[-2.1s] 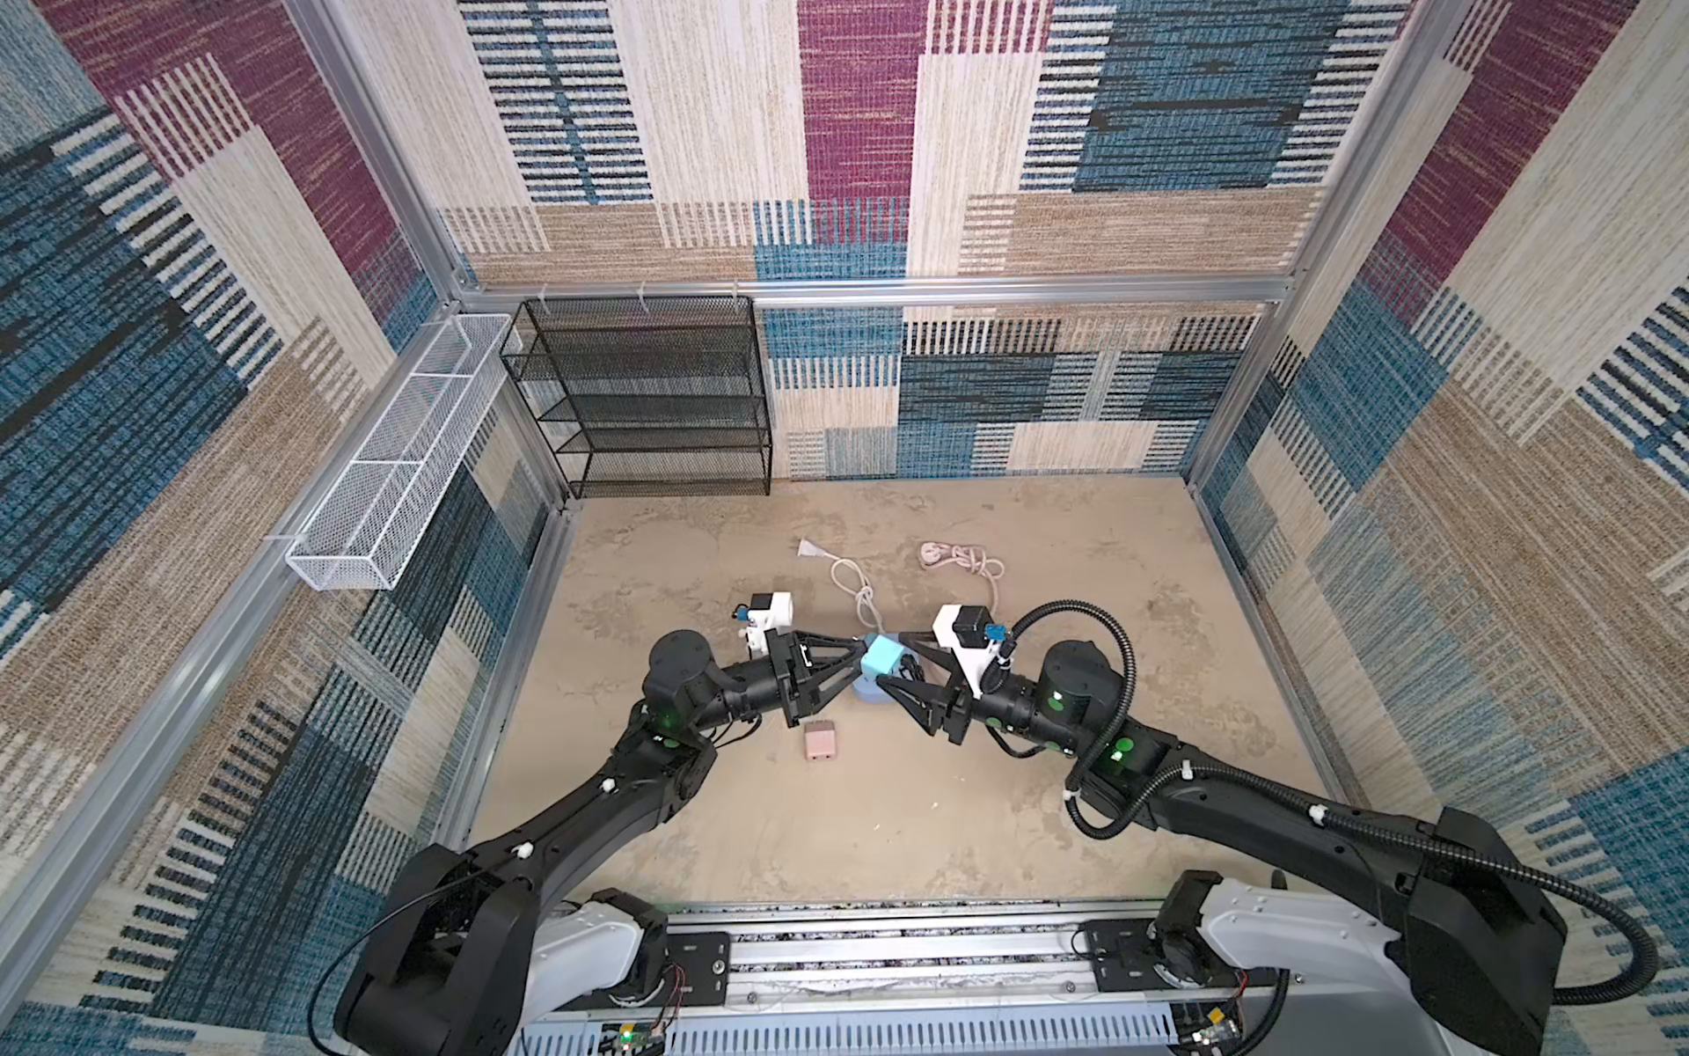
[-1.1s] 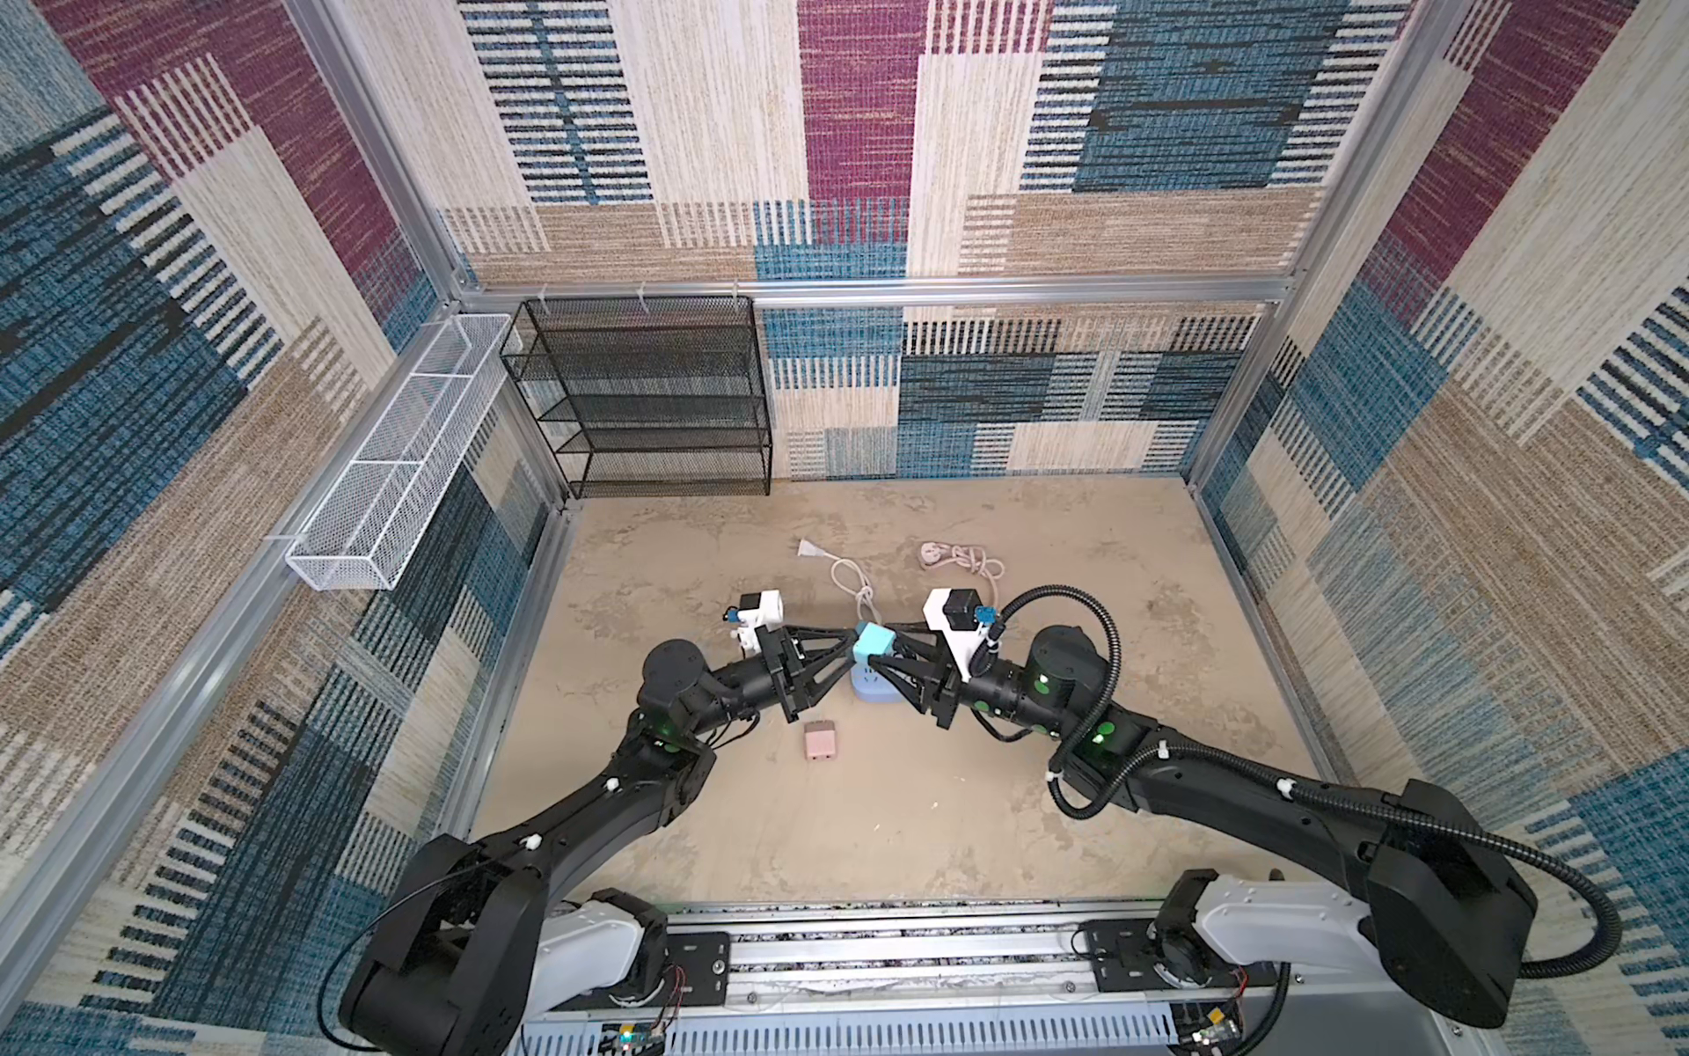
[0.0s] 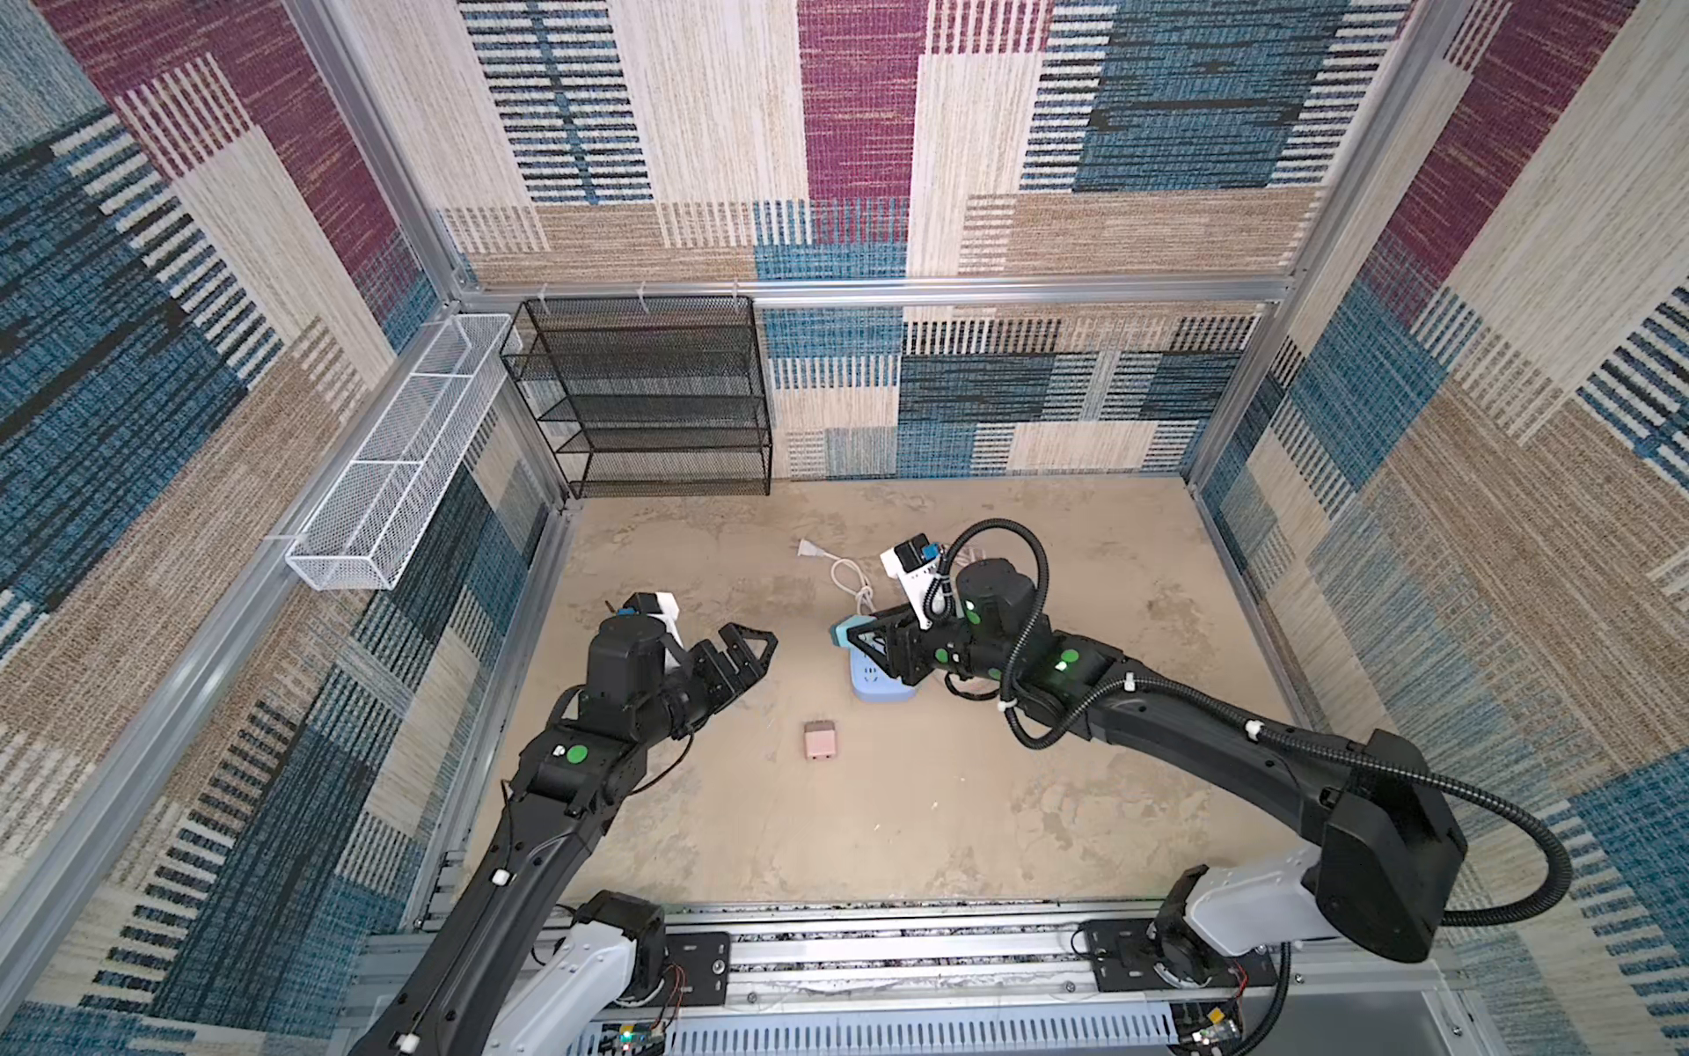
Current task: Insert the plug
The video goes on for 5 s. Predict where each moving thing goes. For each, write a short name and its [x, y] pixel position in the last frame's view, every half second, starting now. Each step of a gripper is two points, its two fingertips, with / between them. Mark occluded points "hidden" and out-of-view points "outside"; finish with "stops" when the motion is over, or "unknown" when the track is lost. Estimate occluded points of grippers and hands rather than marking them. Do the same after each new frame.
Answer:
robot's left gripper: [726, 679]/[773, 640] [717, 707]/[774, 674] [709, 704]/[773, 686] [701, 716]/[769, 704] [702, 717]/[770, 705] stops
robot's right gripper: [849, 633]/[869, 621] [857, 580]/[884, 577] [855, 570]/[884, 570] [857, 591]/[886, 591] [854, 613]/[882, 613] [856, 624]/[884, 624] [860, 630]/[888, 631] [859, 636]/[887, 636] stops

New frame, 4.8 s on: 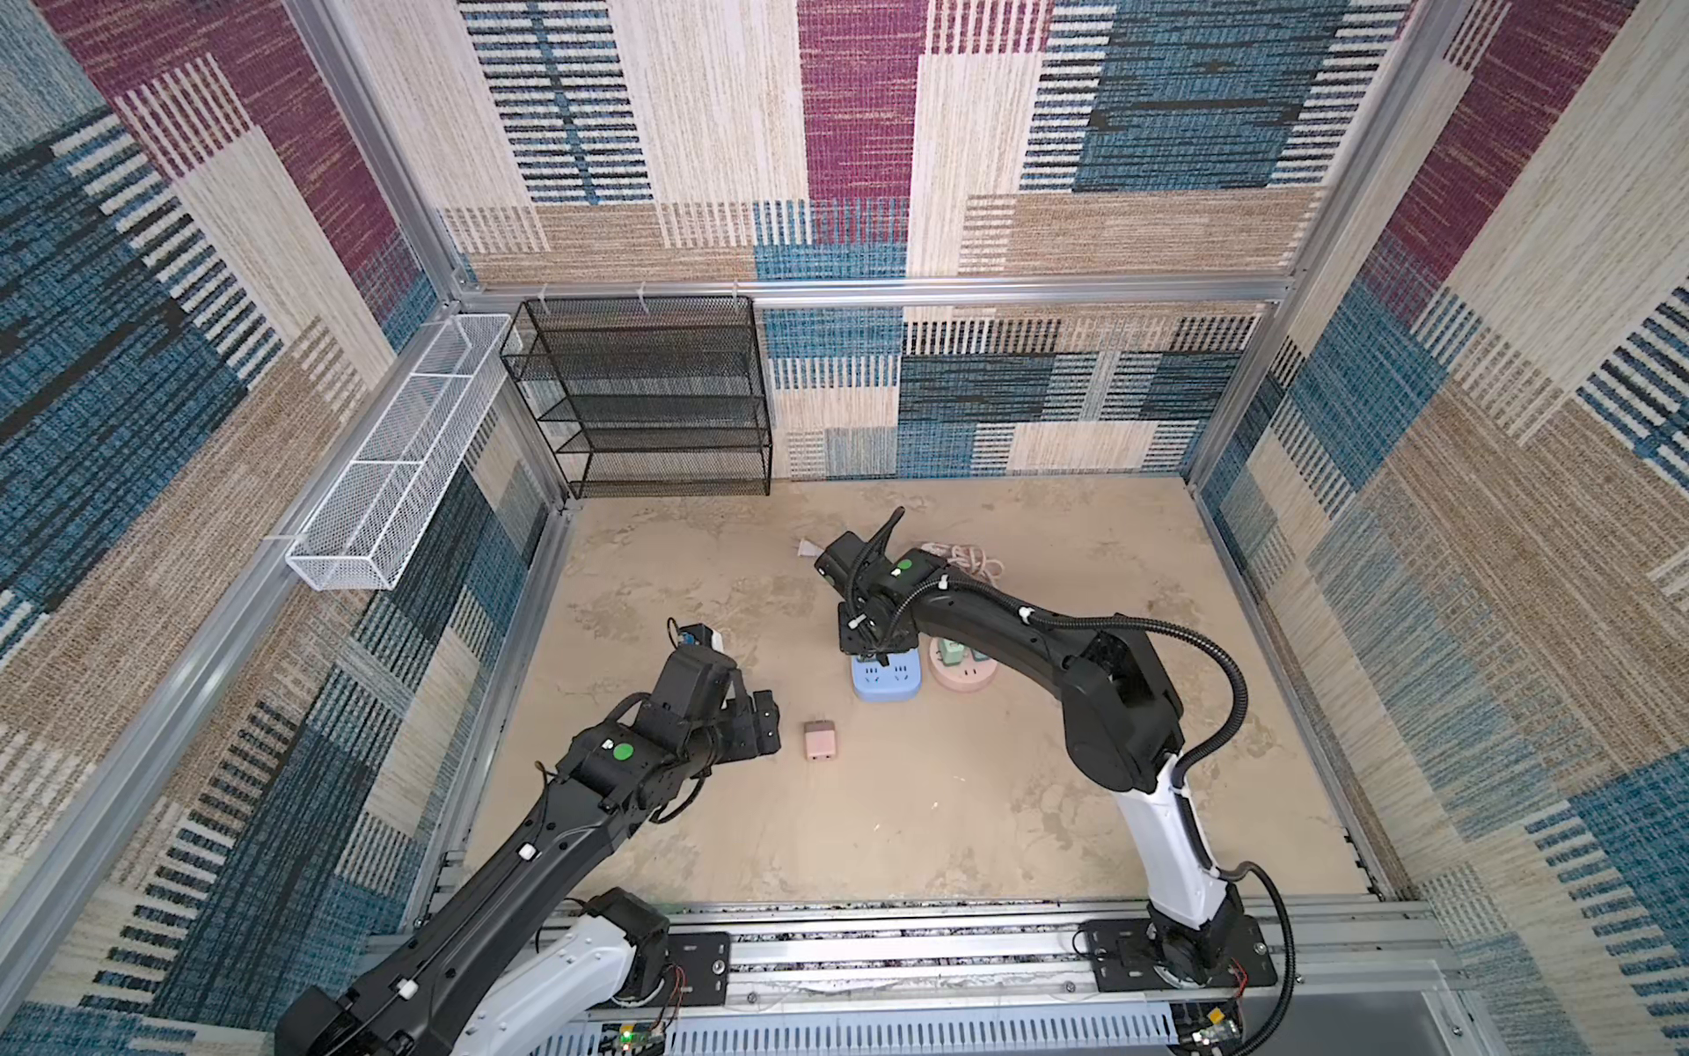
robot's left gripper: [711, 724]/[777, 712] [712, 722]/[778, 711] [708, 720]/[775, 707] [704, 711]/[773, 699] [708, 730]/[776, 715] [710, 751]/[777, 737] [705, 773]/[771, 755] [704, 773]/[769, 753] [710, 769]/[775, 749] stops
robot's right gripper: [858, 648]/[885, 647] [854, 643]/[883, 642] [845, 643]/[892, 640] [880, 640]/[926, 638] [841, 666]/[883, 655] [835, 700]/[874, 689] [827, 722]/[867, 714] [799, 735]/[838, 726] [810, 750]/[846, 741] [817, 750]/[845, 742] [849, 757]/[874, 744]

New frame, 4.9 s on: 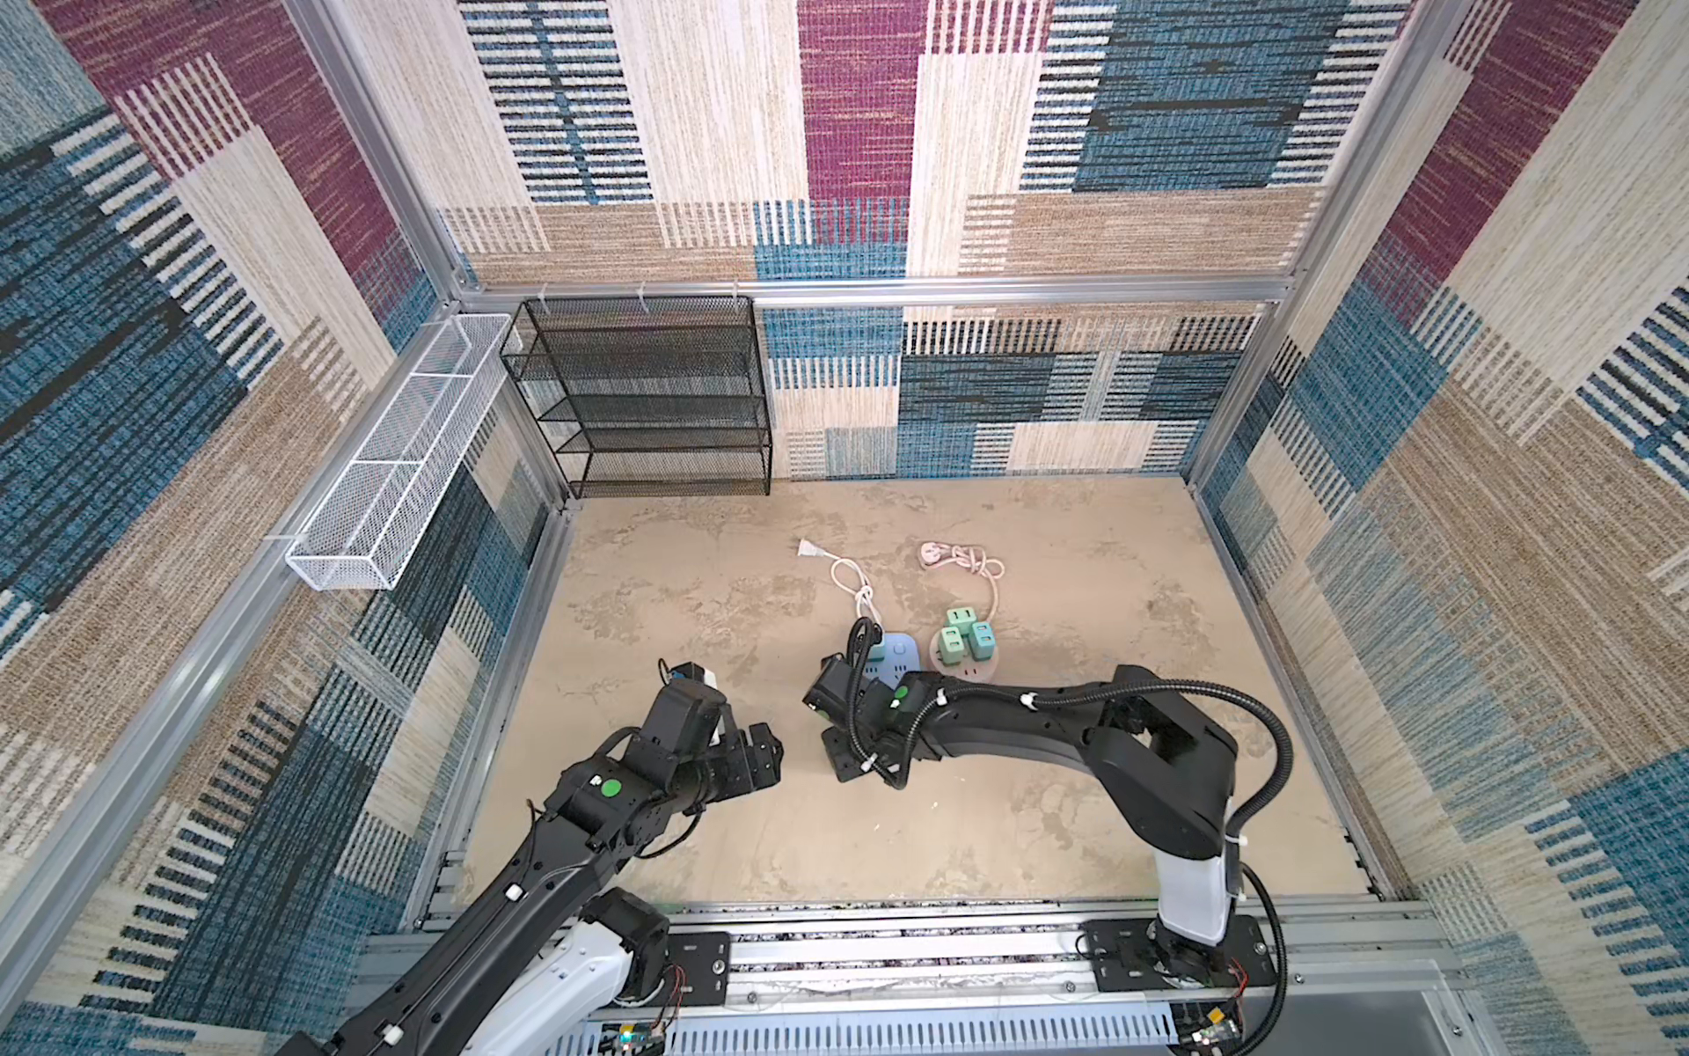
pink plug adapter: hidden [860, 747] [852, 739] [837, 723] [827, 718] [824, 702] [832, 667] [843, 643] stops
robot's left gripper: [716, 768]/[780, 748] [763, 740]/[821, 722] [805, 734]/[844, 720] [830, 727]/[850, 718] [834, 725]/[846, 720] [821, 696]/[830, 686] [822, 668]/[820, 653] [835, 646]/[831, 631] stops
robot's right gripper: [837, 756]/[864, 744] [850, 758]/[871, 737] [843, 752]/[863, 729] [834, 750]/[853, 725] [833, 748]/[852, 724] [856, 711]/[897, 668] [854, 677]/[886, 631] [852, 671]/[882, 622] [849, 675]/[879, 625] [848, 667]/[878, 619] [845, 660]/[866, 623]

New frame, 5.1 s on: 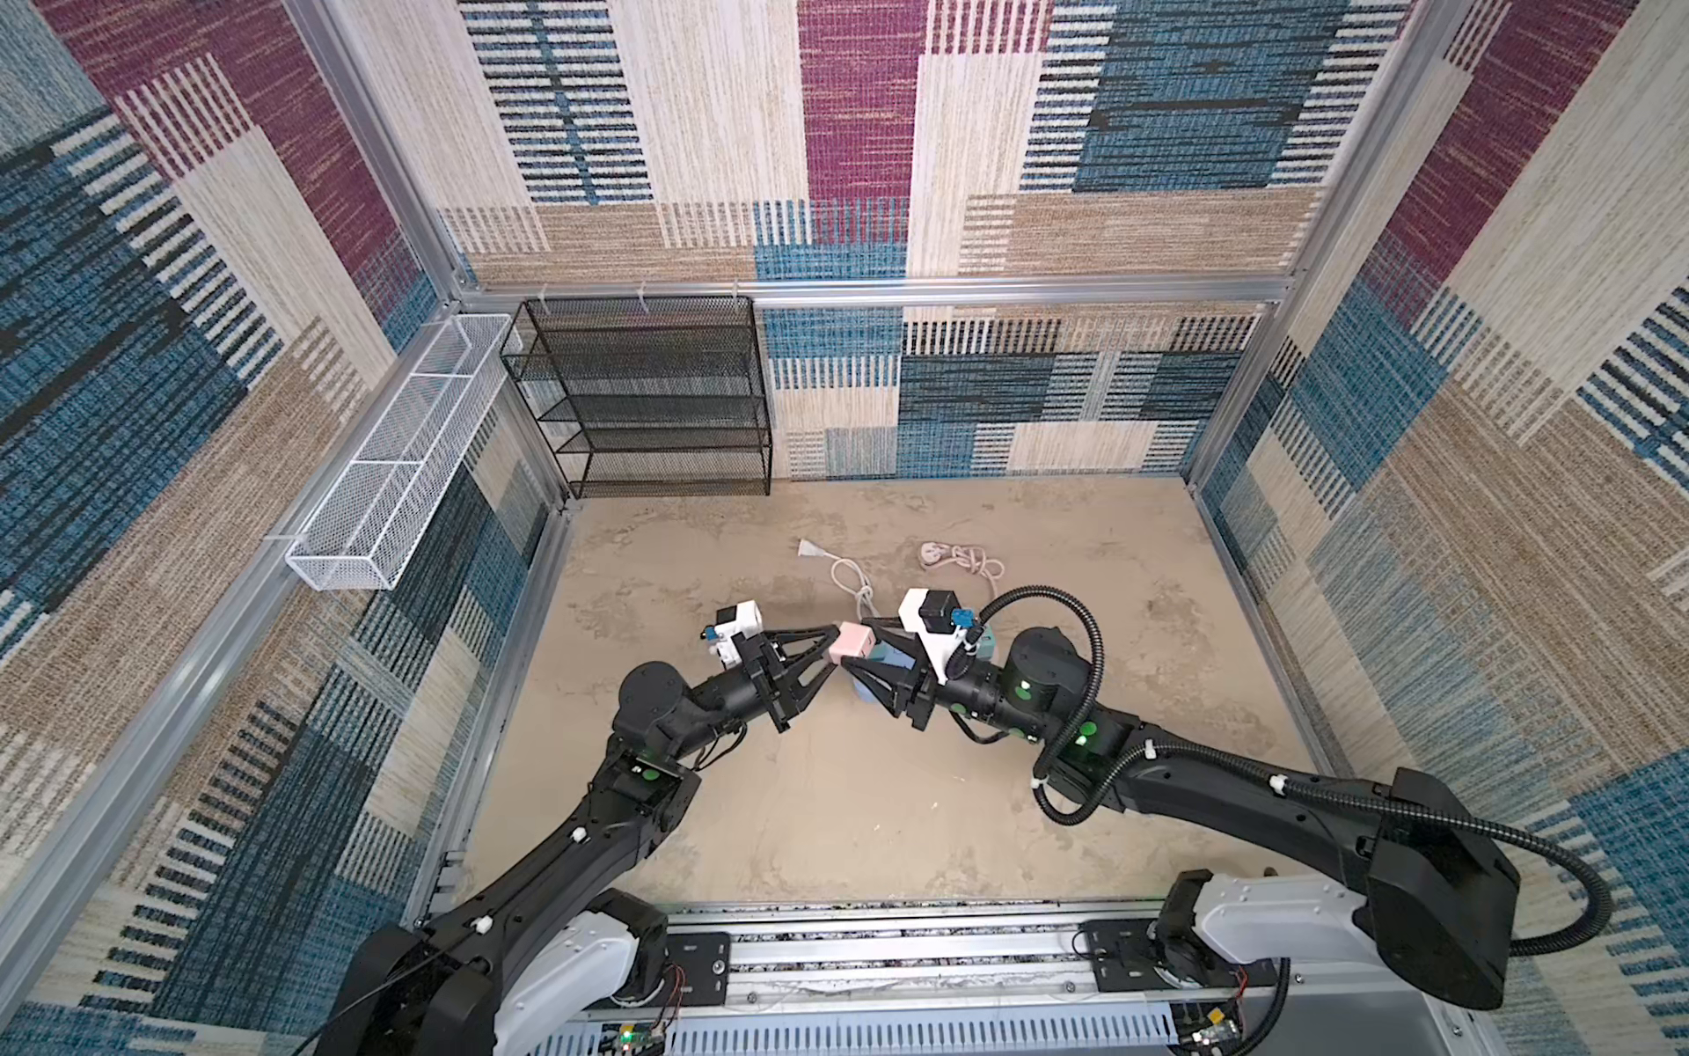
pink plug adapter: [852, 642] [852, 644] [868, 633] [895, 605] hidden hidden hidden hidden hidden hidden hidden
robot's left gripper: [842, 647]/[837, 632] [842, 651]/[836, 635] [798, 647]/[790, 591] [743, 683]/[798, 647] [729, 702]/[803, 689] [741, 698]/[817, 696] [733, 703]/[810, 700] [722, 714]/[799, 709] [729, 716]/[805, 711] stops
robot's right gripper: [843, 660]/[862, 625] [843, 661]/[856, 634] [865, 654]/[883, 632] [882, 606]/[907, 598] [887, 604]/[914, 603] [888, 609]/[914, 609] [886, 611]/[912, 612] [888, 621]/[915, 623] [897, 631]/[924, 632] [901, 647]/[928, 647] [898, 654]/[925, 653]

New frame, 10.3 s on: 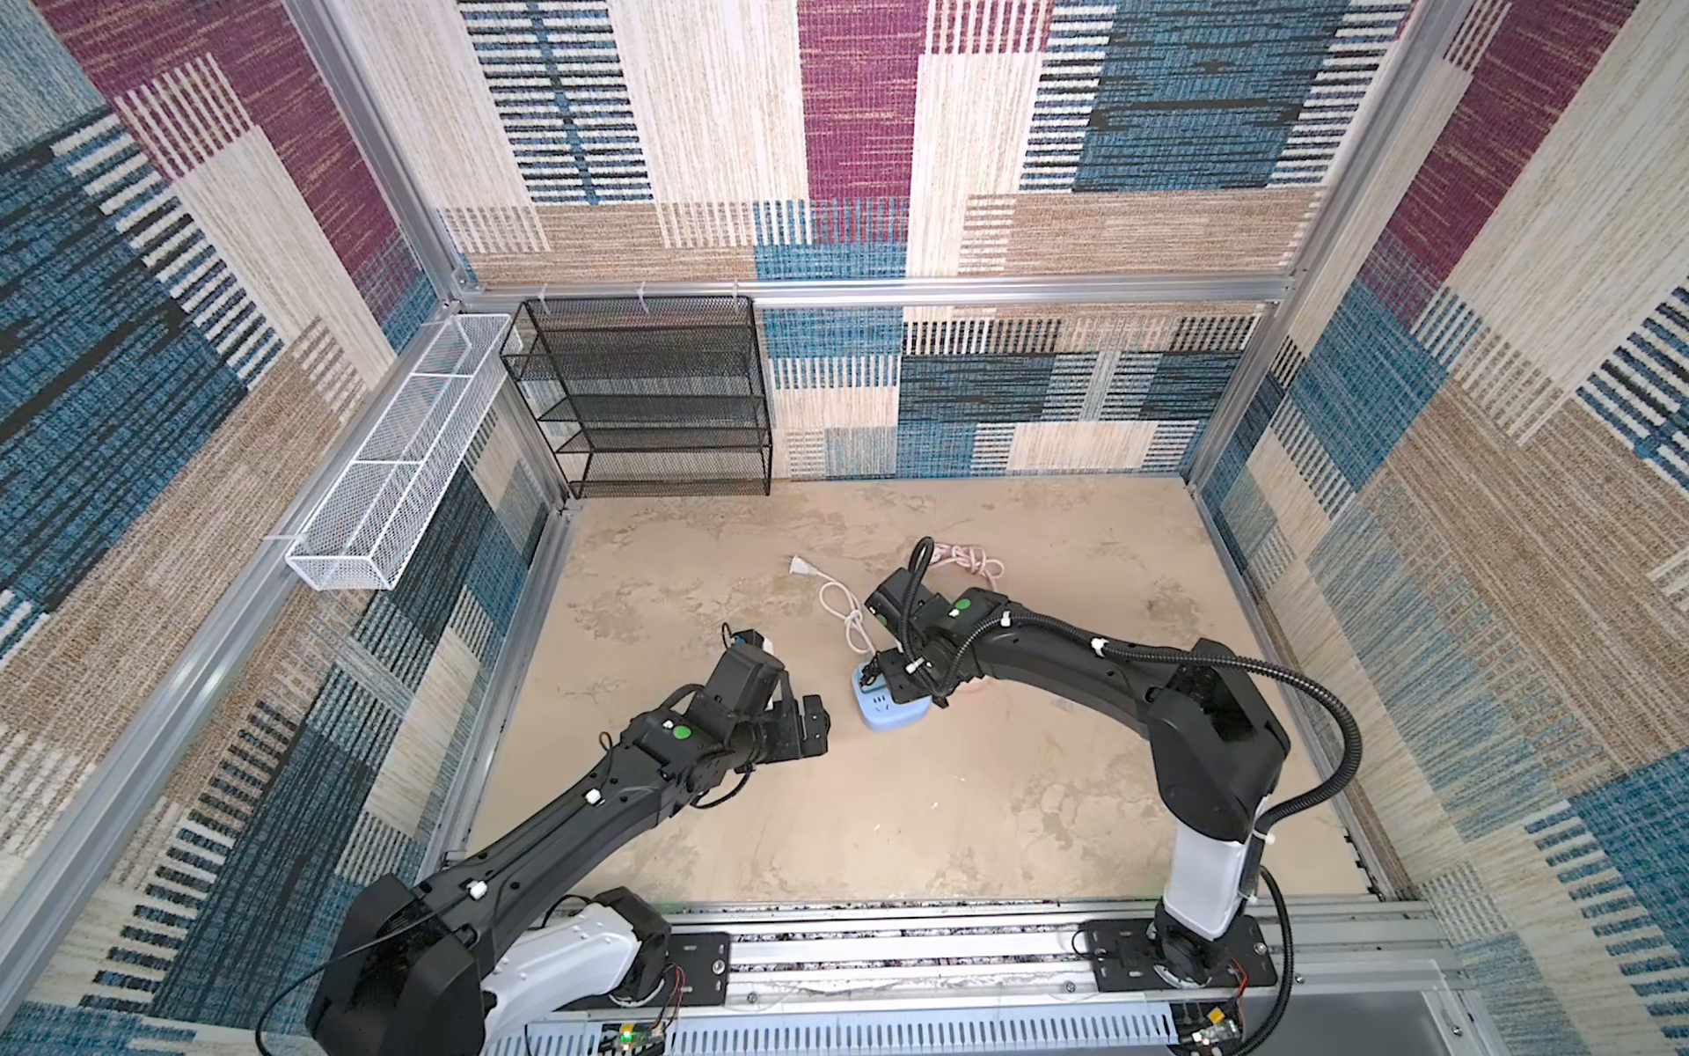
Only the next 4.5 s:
robot's left gripper: [761, 732]/[827, 721] [769, 731]/[834, 720] [778, 726]/[842, 715] [777, 723]/[841, 712] [758, 692]/[826, 683] [749, 681]/[818, 676] [750, 707]/[817, 702] stops
robot's right gripper: [896, 687]/[922, 679] [889, 684]/[914, 676] [889, 675]/[915, 672] [890, 678]/[933, 675] [916, 644]/[986, 641] [916, 654]/[967, 651] [895, 671]/[934, 668] [895, 683]/[915, 680] [886, 686]/[911, 681] [879, 678]/[905, 674]

